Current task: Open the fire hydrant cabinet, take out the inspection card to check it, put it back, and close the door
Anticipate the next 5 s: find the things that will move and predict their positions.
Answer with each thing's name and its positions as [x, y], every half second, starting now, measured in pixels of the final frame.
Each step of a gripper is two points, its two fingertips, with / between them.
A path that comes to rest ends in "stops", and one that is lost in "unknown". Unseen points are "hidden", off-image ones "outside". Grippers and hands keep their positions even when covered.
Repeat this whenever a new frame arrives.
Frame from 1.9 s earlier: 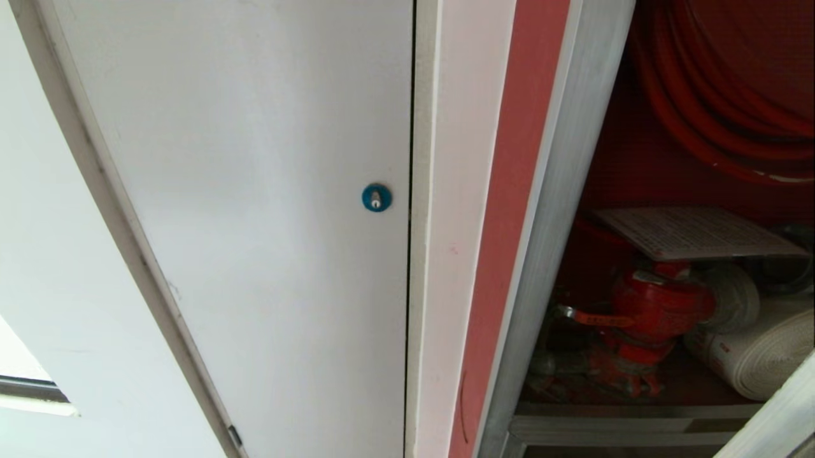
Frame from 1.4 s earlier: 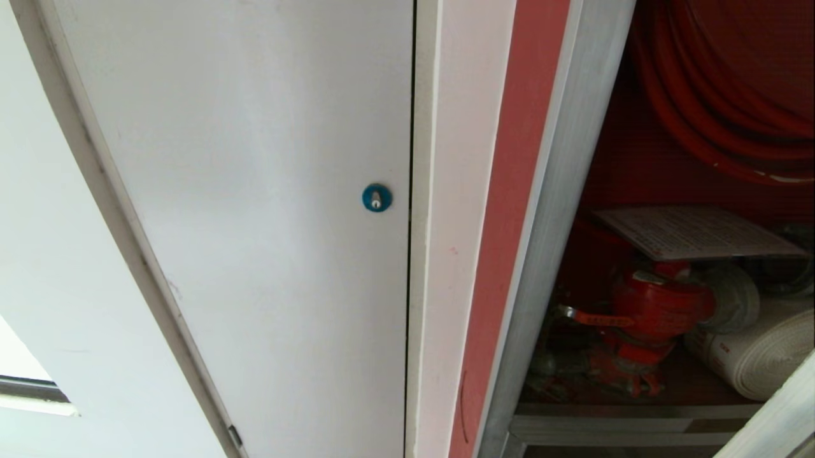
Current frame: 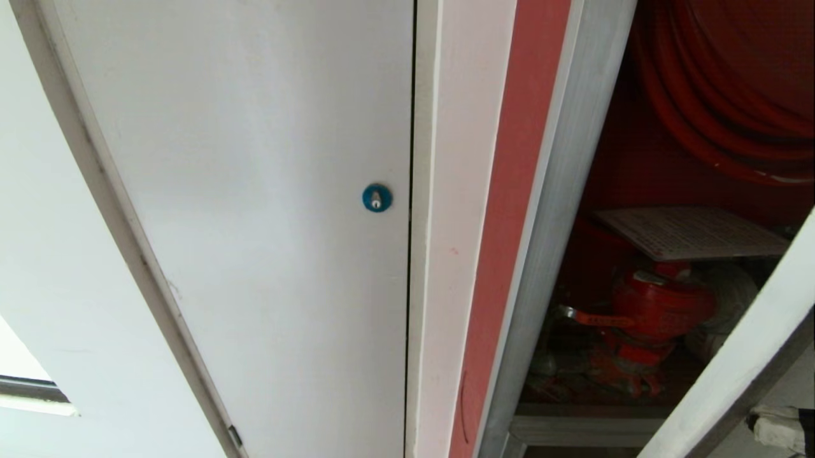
metal-framed cabinet door: [760, 379] [734, 296] [712, 256] [700, 239] [691, 234] stops
black gripper with white tips: [755, 431]/[751, 412] [673, 368]/[672, 354] [622, 311]/[625, 300] [591, 272]/[595, 263] [576, 257]/[580, 248] [574, 256]/[578, 248] [593, 260]/[597, 250] [612, 264]/[616, 253] [658, 206]/[663, 192] [714, 96]/[723, 74] outside

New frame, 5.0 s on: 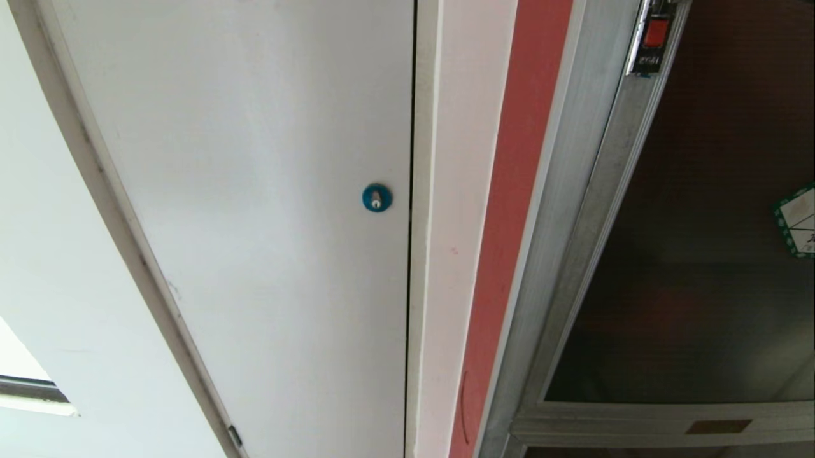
black gripper with white tips: outside outside outside outside [656, 3]/[659, 1] [645, 17]/[648, 8] [643, 22]/[645, 9] [667, 9]/[670, 1] [743, 4]/[747, 0] [787, 3]/[792, 0] outside

